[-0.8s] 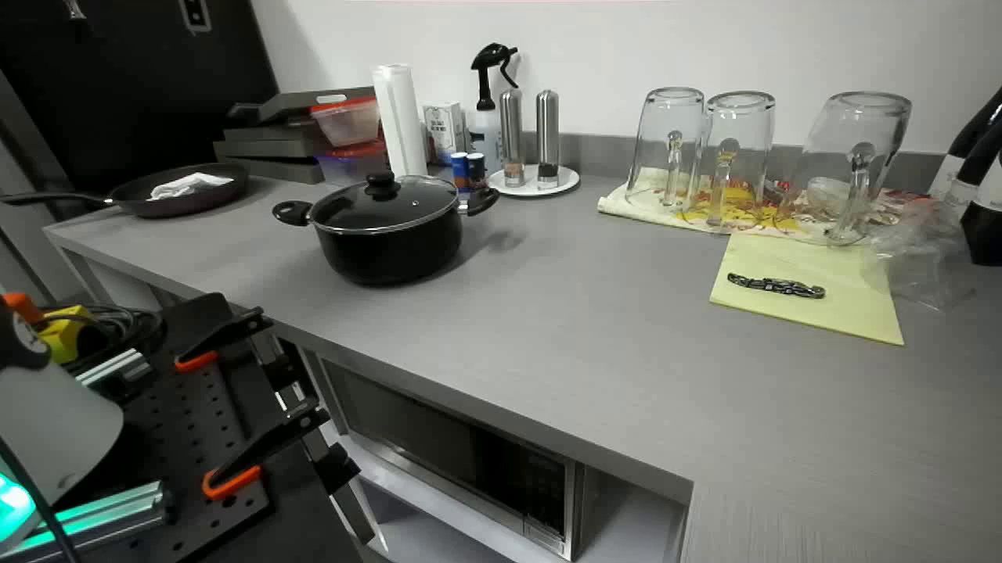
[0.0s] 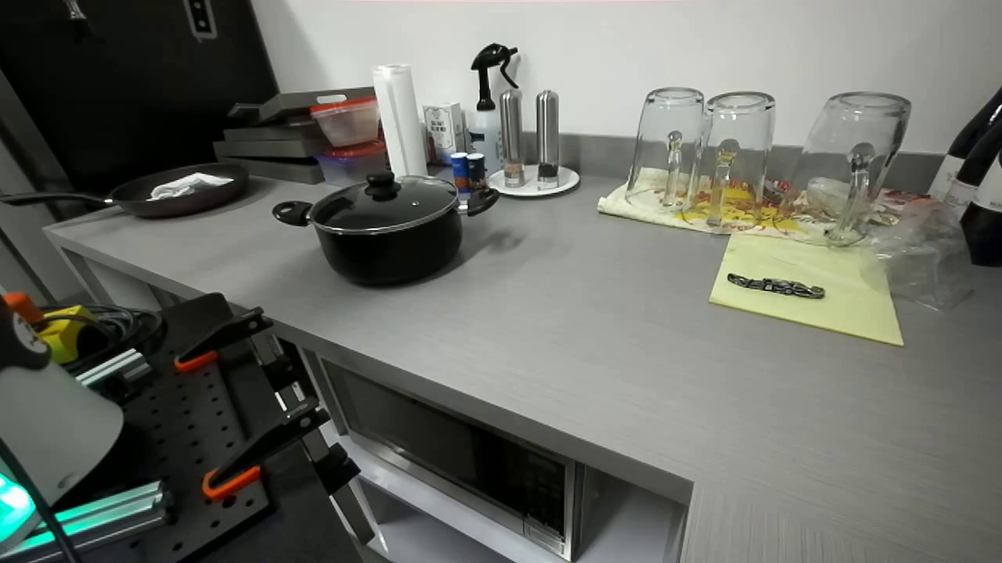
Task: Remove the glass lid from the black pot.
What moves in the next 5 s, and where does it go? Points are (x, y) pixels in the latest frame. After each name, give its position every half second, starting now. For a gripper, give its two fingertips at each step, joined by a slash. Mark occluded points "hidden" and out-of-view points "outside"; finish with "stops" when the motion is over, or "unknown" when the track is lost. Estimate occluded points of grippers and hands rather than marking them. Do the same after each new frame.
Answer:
glass lid with black knob: (384, 203) (384, 203) (384, 203) (384, 203) (384, 203) (384, 203) (384, 203) (384, 194) (398, 177) (447, 190) (495, 203)
gripper: (209, 39)/(204, 22) (254, 81)/(246, 66) (317, 114)/(304, 104) (368, 147)/(354, 139) (386, 169)/(372, 160) (390, 179)/(376, 170) (387, 183)/(380, 178) (387, 181)/(379, 175) (388, 143)/(380, 139) (424, 130)/(419, 125) (489, 146)/(490, 138)

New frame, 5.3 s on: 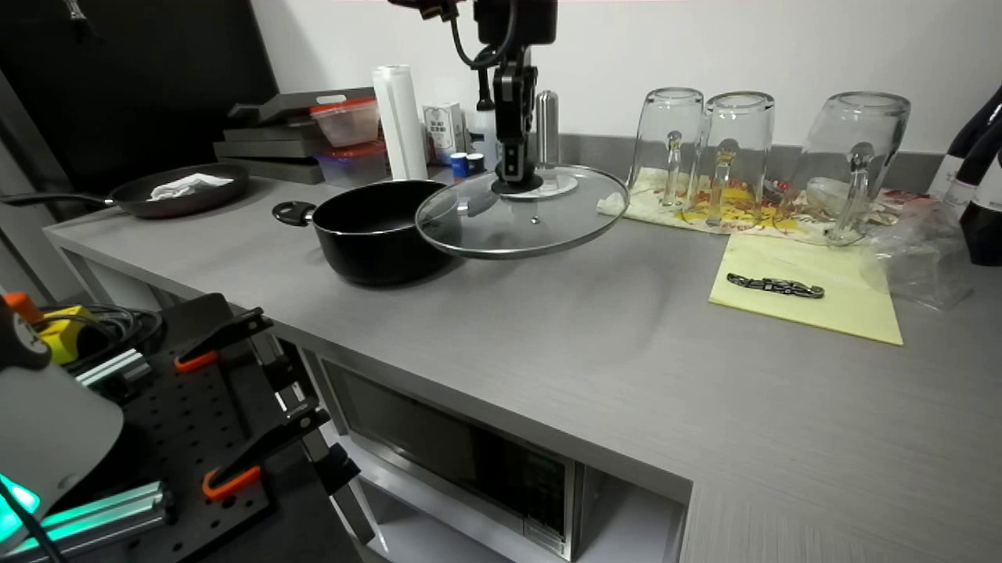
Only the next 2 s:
glass lid with black knob: (521, 210) (535, 281) (529, 308) stops
gripper: (515, 179)/(520, 168) (527, 257)/(535, 243) (520, 291)/(531, 275) (520, 291)/(531, 275) (519, 291)/(538, 264)

